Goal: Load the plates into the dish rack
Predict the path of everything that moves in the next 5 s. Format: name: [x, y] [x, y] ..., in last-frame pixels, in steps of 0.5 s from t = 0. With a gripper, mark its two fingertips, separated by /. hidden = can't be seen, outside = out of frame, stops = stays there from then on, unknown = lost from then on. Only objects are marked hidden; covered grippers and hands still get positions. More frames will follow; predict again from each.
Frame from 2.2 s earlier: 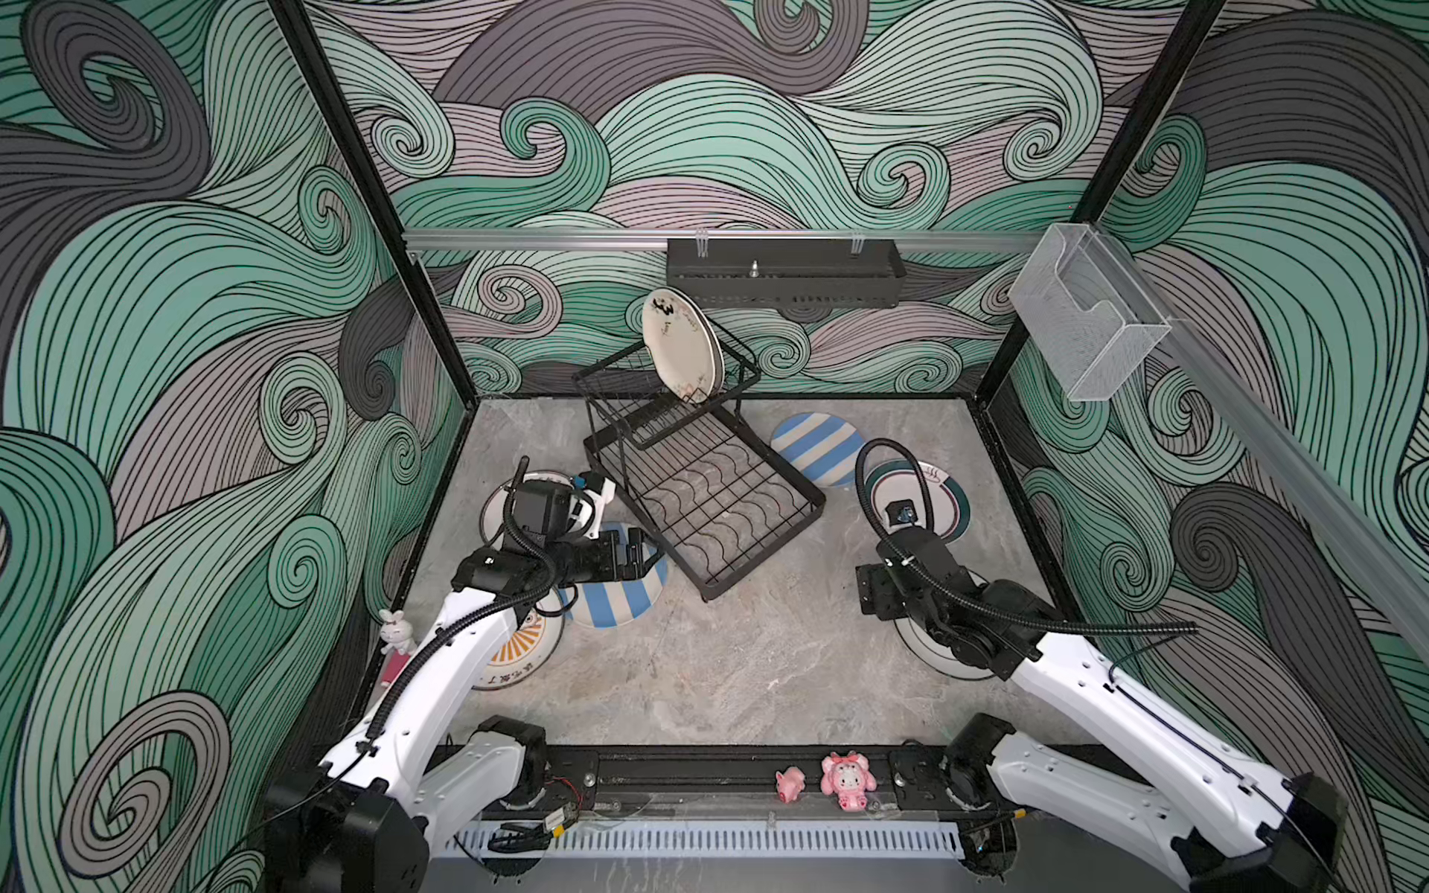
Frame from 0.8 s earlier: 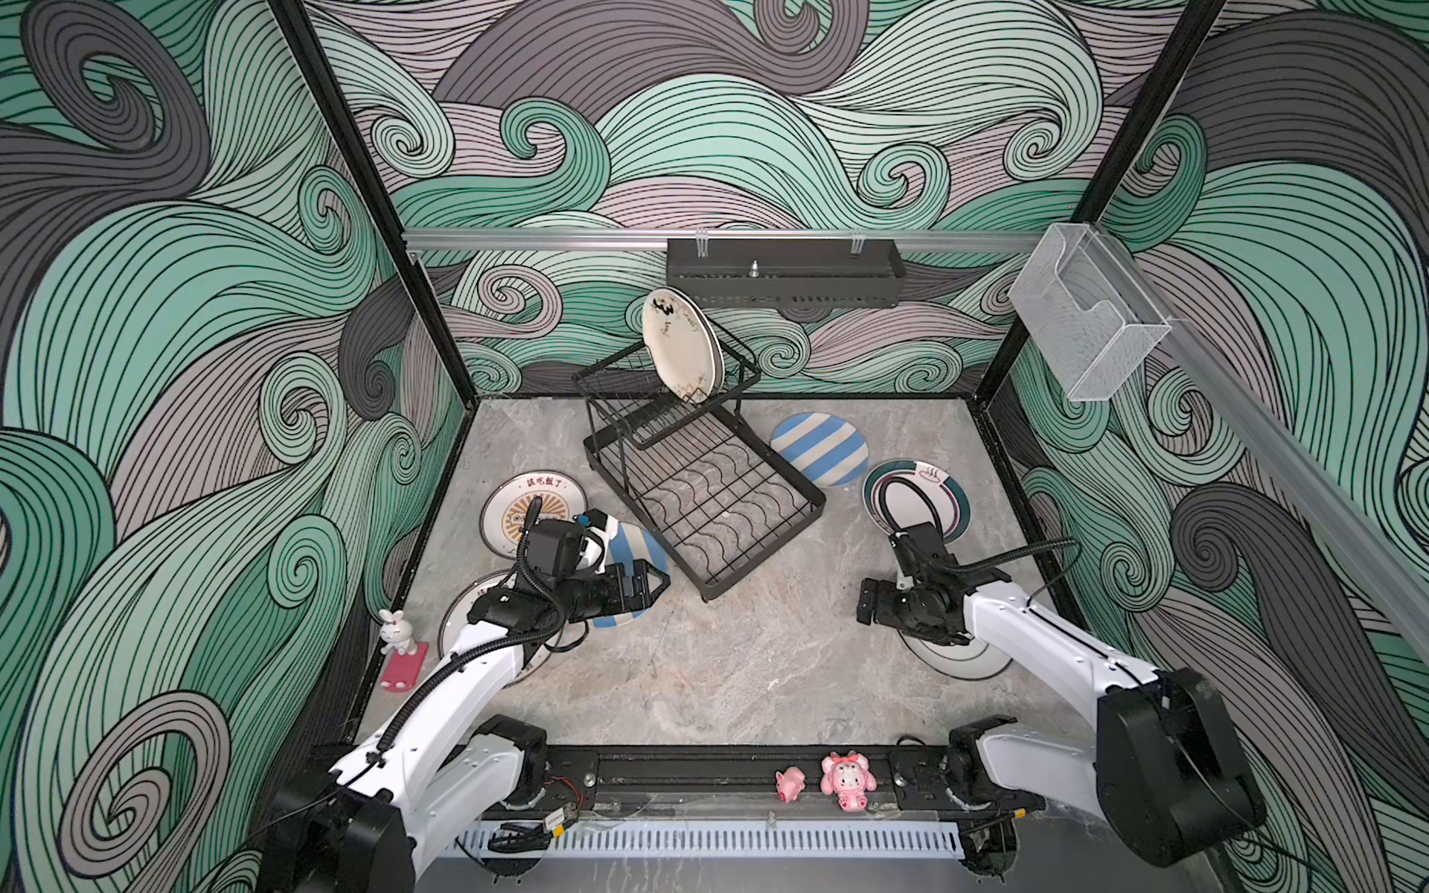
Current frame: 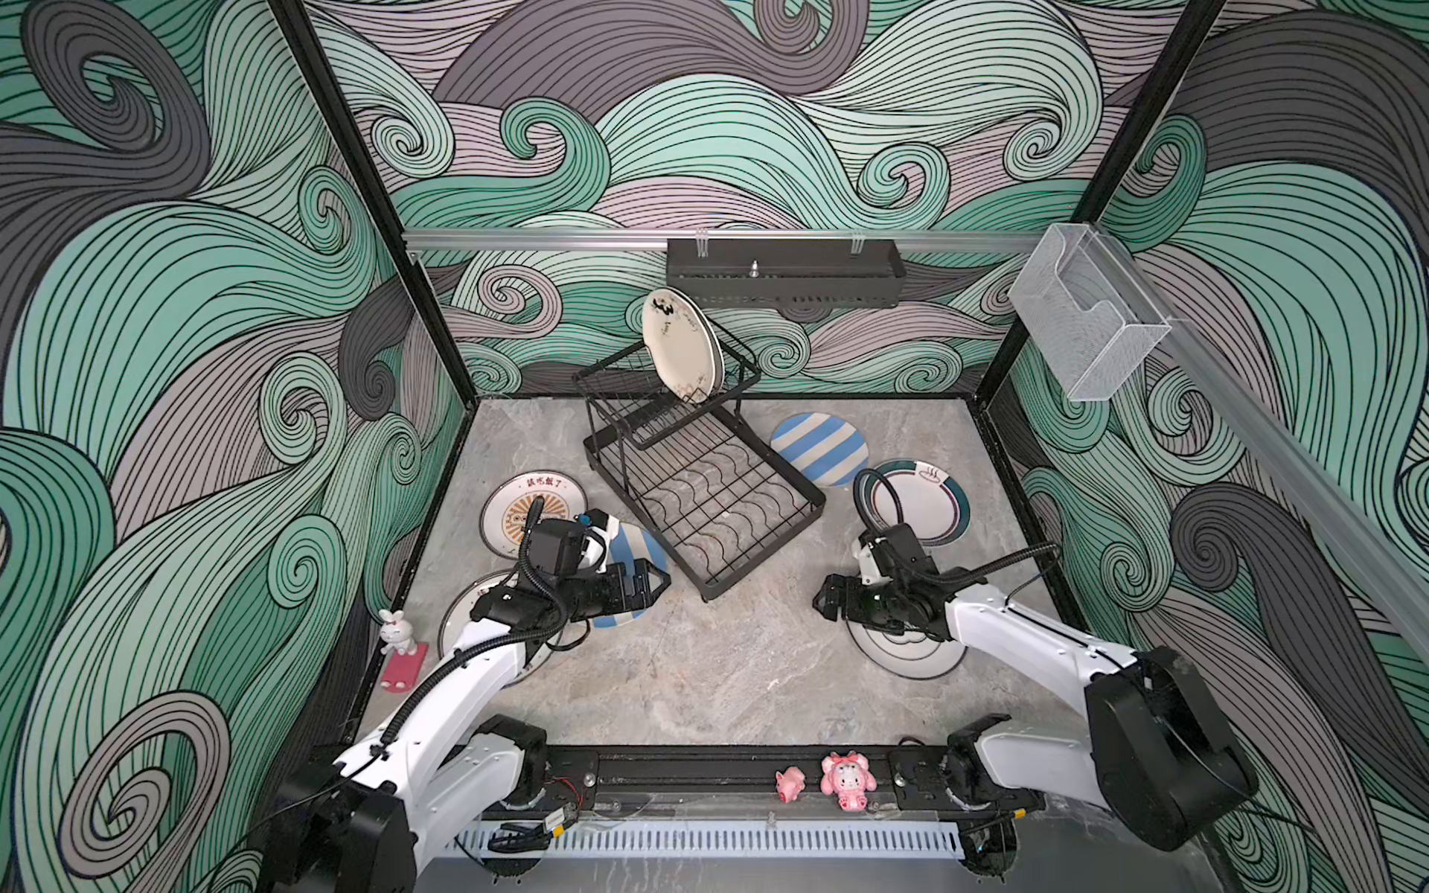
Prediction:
white plate with black rim and characters: [904, 625] [848, 622] [837, 621] [833, 621] [833, 621] [833, 621] [833, 621] [827, 607] [832, 603] [849, 520] [783, 421]
robot's left gripper: [627, 586]/[669, 579] [634, 590]/[676, 585] [661, 603]/[703, 607] [688, 600]/[730, 612] [697, 603]/[739, 617] [695, 601]/[737, 616] [685, 599]/[730, 613] [676, 597]/[723, 611] [679, 588]/[726, 601] [622, 524]/[673, 527] [587, 512]/[634, 505]
robot's right gripper: [814, 605]/[858, 616] [756, 625]/[793, 628] [787, 615]/[824, 616] [866, 639]/[899, 657] [869, 653]/[893, 671] [873, 641]/[893, 661] [871, 634]/[885, 648] [875, 625]/[876, 626] [882, 621]/[883, 622] [909, 529]/[910, 530] [851, 406]/[853, 406]

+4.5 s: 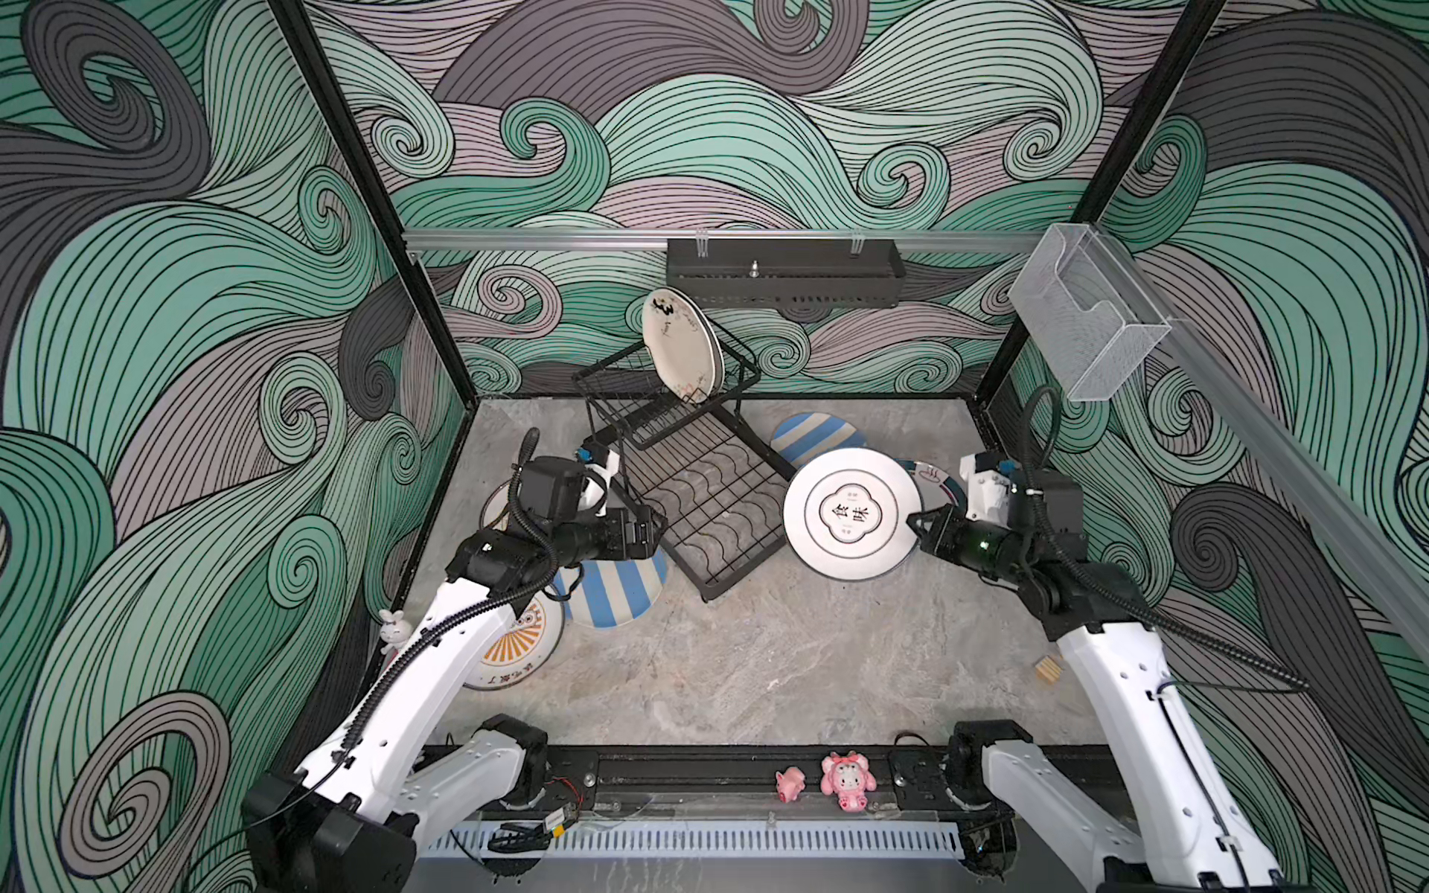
white plate with black rim and characters: [851, 513] [778, 414] [724, 358] [696, 345] [669, 332] [666, 334] [667, 339] [665, 344] [659, 350] [657, 327] [658, 346]
robot's left gripper: [617, 522]/[668, 524] [589, 511]/[635, 505] [596, 522]/[641, 522] stops
robot's right gripper: [910, 521]/[911, 521] [844, 399]/[846, 399] [752, 332]/[754, 331] [715, 325]/[717, 324] [707, 324]/[709, 323] [705, 329]/[707, 328] [707, 334]/[710, 333] [702, 341]/[705, 340] [696, 345]/[699, 344] [699, 319]/[701, 319] [698, 342]/[701, 341]

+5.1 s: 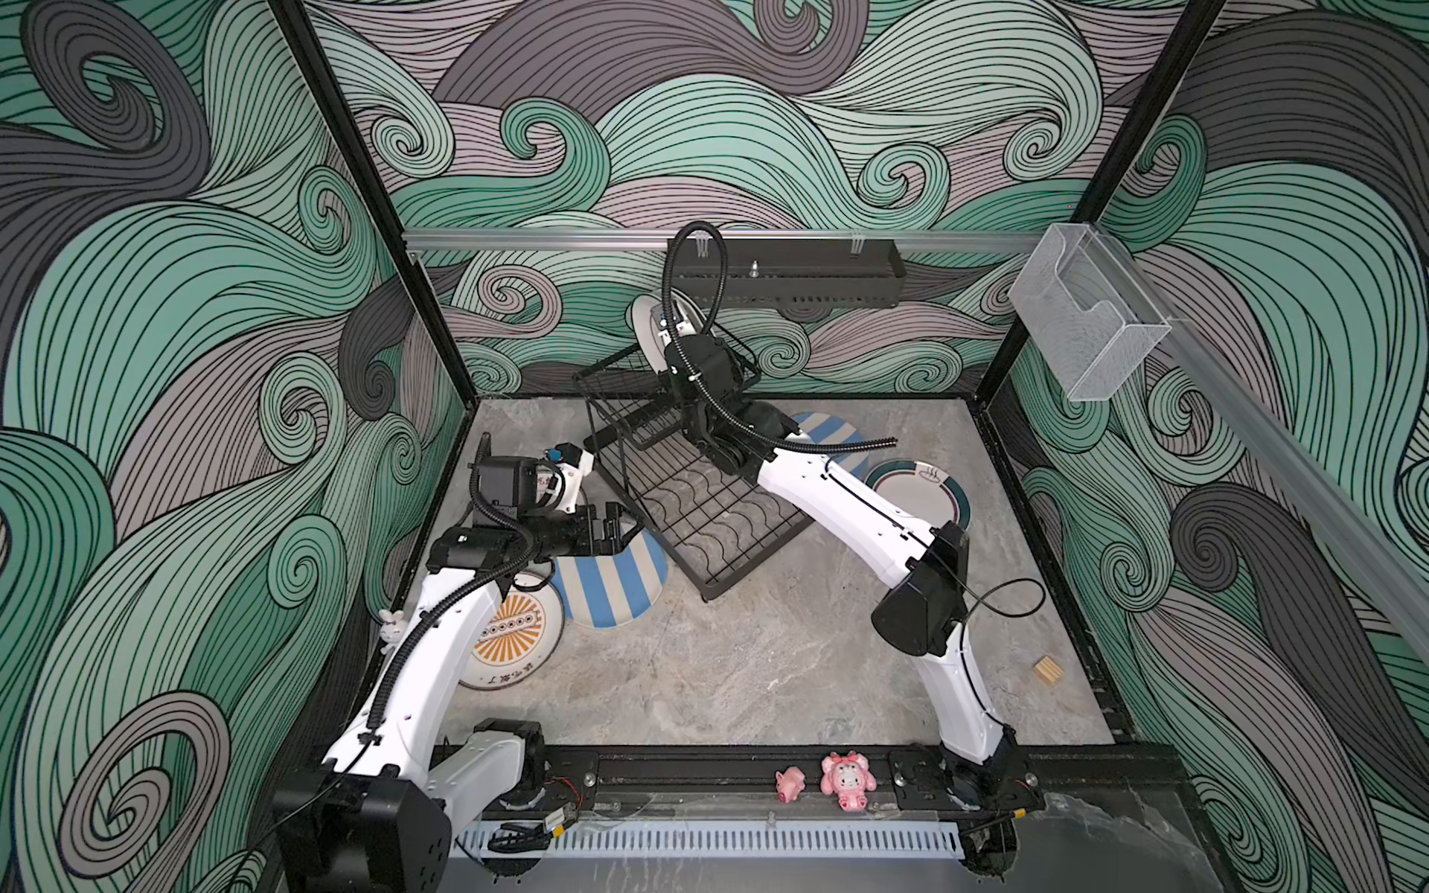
robot's left gripper: [600, 521]/[643, 522] [600, 521]/[643, 522] [600, 521]/[643, 522] [600, 521]/[643, 522] [600, 521]/[643, 522] [599, 522]/[643, 522] [598, 524]/[642, 522] [598, 534]/[642, 531] [610, 558]/[652, 550] stops
robot's right gripper: [699, 341]/[701, 340] [701, 335]/[703, 334] [701, 336]/[704, 335] [695, 345]/[697, 344] [694, 345]/[696, 344] [680, 351]/[704, 341] [721, 363]/[779, 339] [860, 501]/[924, 491] [865, 540]/[921, 542] [847, 516]/[898, 518] [843, 522]/[892, 524]

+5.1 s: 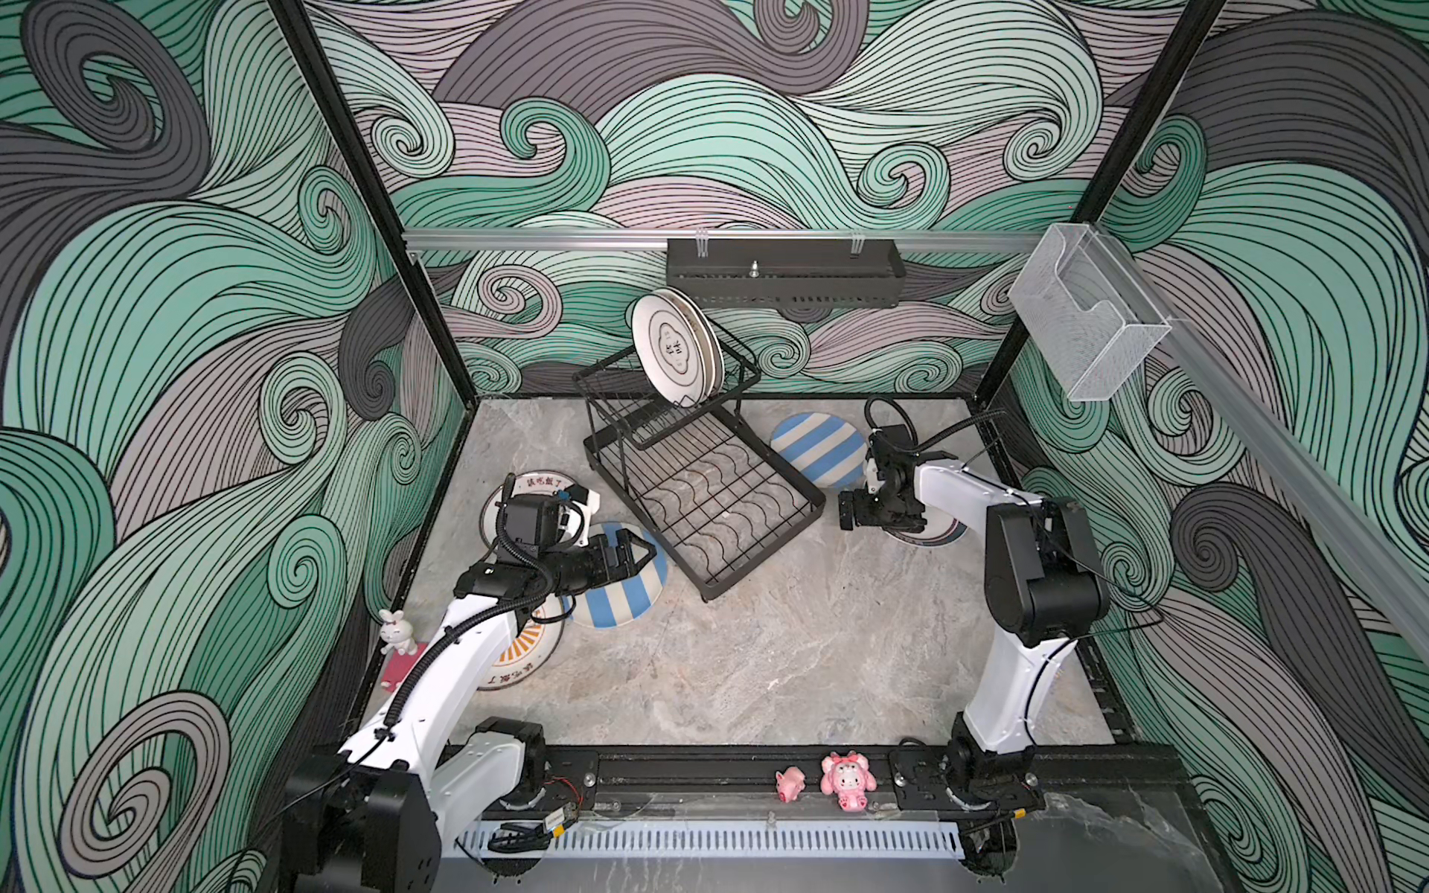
white plate with teal and red rim: [915, 502] [914, 506] [906, 527] [879, 575] [850, 621] [841, 629] [835, 634] [835, 634] [831, 631] [831, 614] [834, 588]
robot's left gripper: [615, 562]/[654, 550] [616, 562]/[655, 551] [620, 557]/[659, 547] [634, 567]/[675, 562] [643, 571]/[686, 570] [654, 592]/[697, 594] [668, 596]/[710, 600] [667, 591]/[710, 595] [661, 586]/[706, 590] stops
robot's right gripper: [843, 524]/[892, 526] [845, 528]/[894, 531] [841, 546]/[890, 554] [818, 593]/[865, 599] [753, 638]/[794, 634] [831, 613]/[876, 621] [873, 628]/[916, 646] [872, 631]/[903, 648] [871, 631]/[887, 641] [868, 629]/[872, 631] [877, 617]/[879, 618]

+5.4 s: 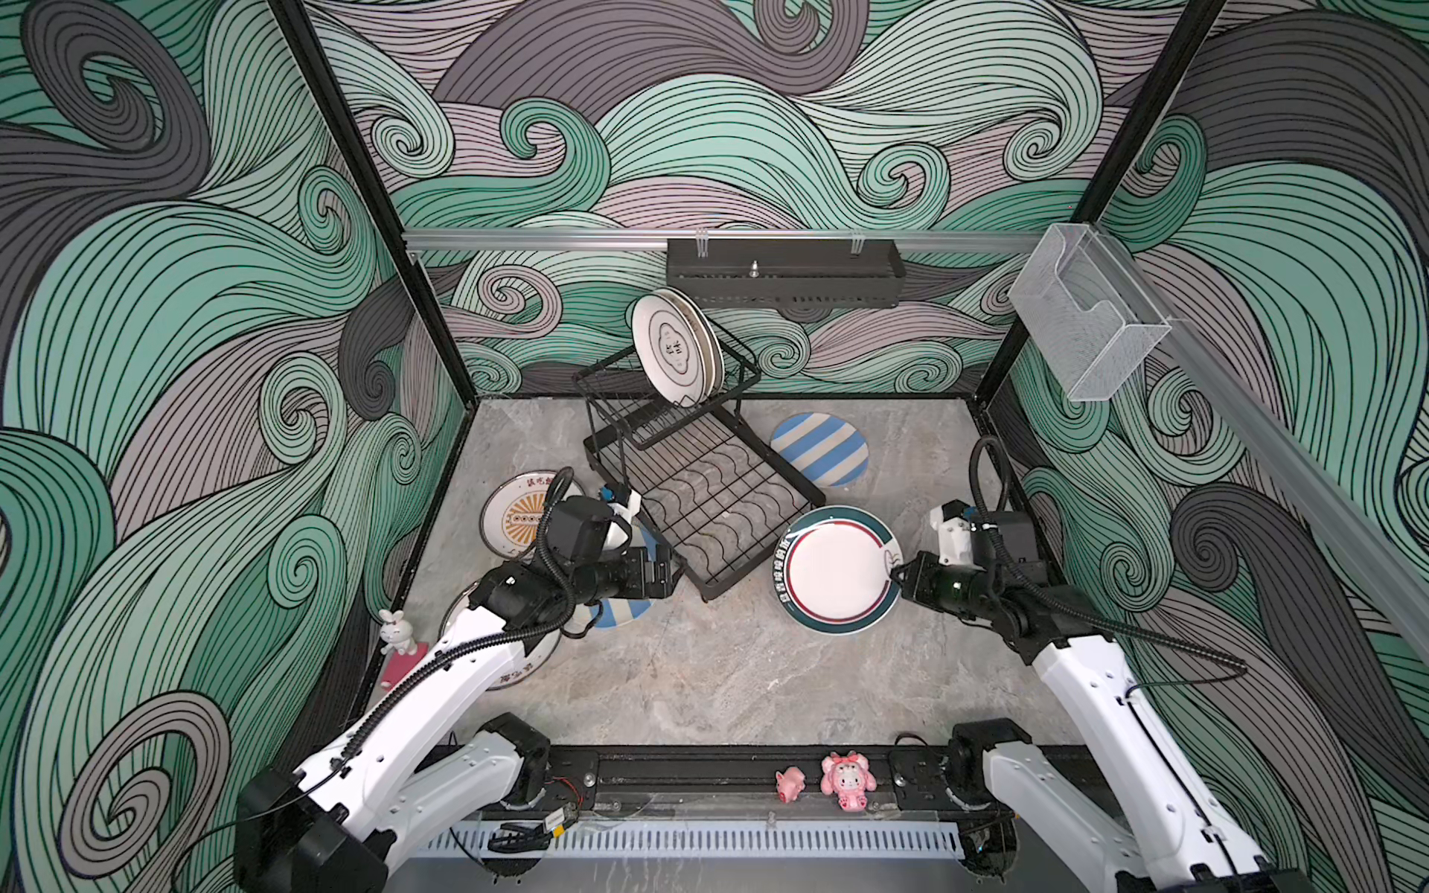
white plate with teal and red rim: [837, 569] [790, 447] [724, 361] [678, 336] [662, 334] [659, 336] [655, 344] [653, 353] stops
robot's left gripper: [637, 561]/[686, 564] [598, 536]/[648, 532] stops
robot's right gripper: [892, 575]/[894, 576] [877, 448]/[880, 448] [770, 342]/[773, 341] [726, 331]/[729, 330] [713, 322]/[716, 321] [702, 330]/[704, 329] [699, 334]/[702, 334] [695, 348]/[698, 347] [694, 352]/[697, 351] [689, 350]/[692, 349] [681, 352]/[696, 347]

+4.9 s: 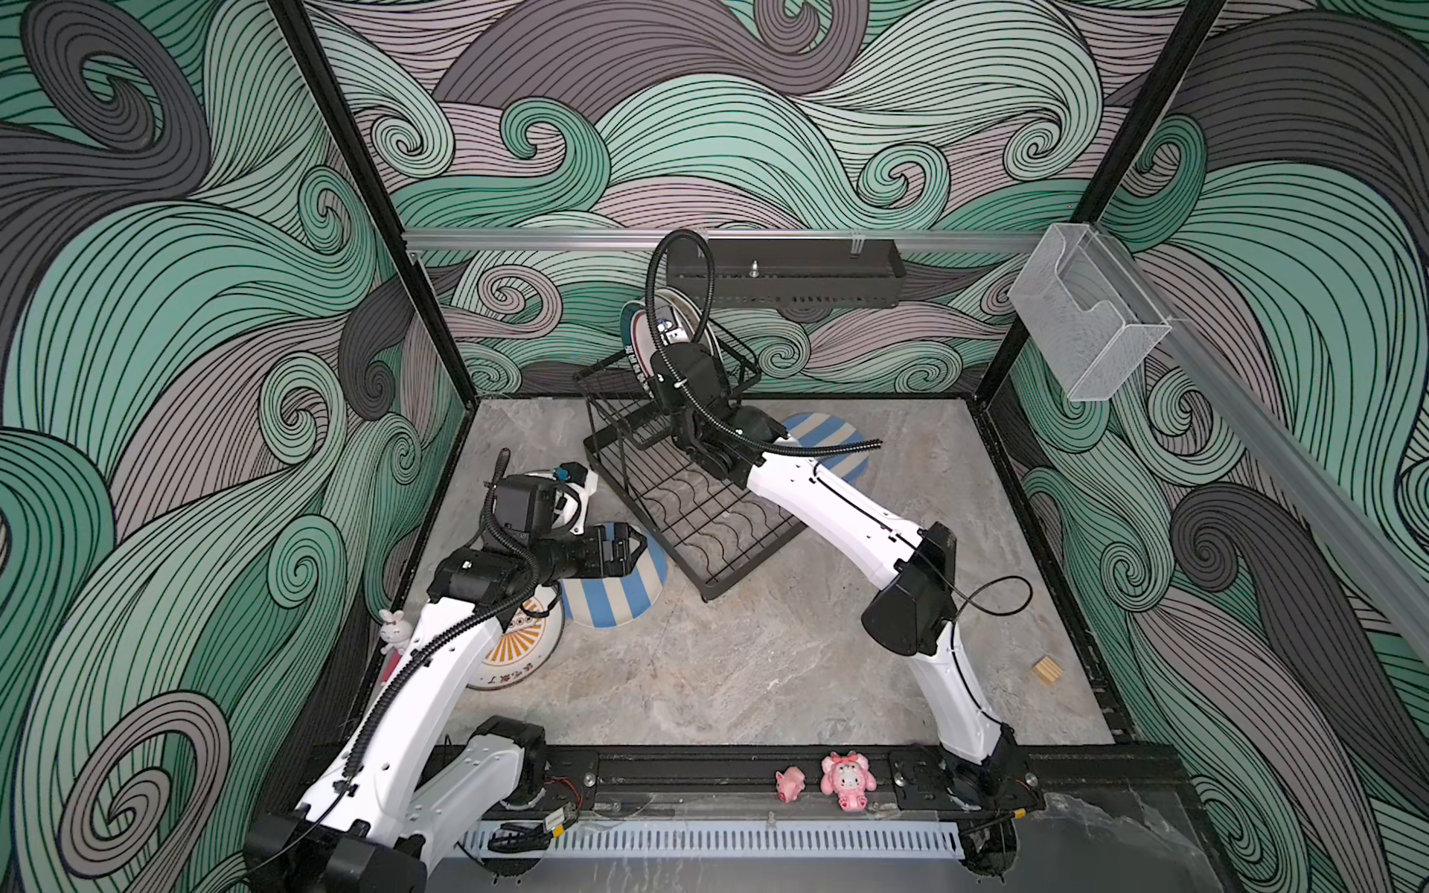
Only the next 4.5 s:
robot's left gripper: [596, 541]/[646, 541] [596, 540]/[645, 541] [592, 524]/[643, 526] [594, 533]/[644, 533] [598, 561]/[644, 554] stops
robot's right gripper: [683, 352]/[694, 348] [671, 359]/[707, 345] [745, 353]/[815, 335] [833, 500]/[894, 493] [833, 535]/[887, 538] [852, 461]/[888, 477] [849, 442]/[869, 452] [841, 452]/[850, 457] [845, 462]/[850, 464] [849, 470]/[853, 471]

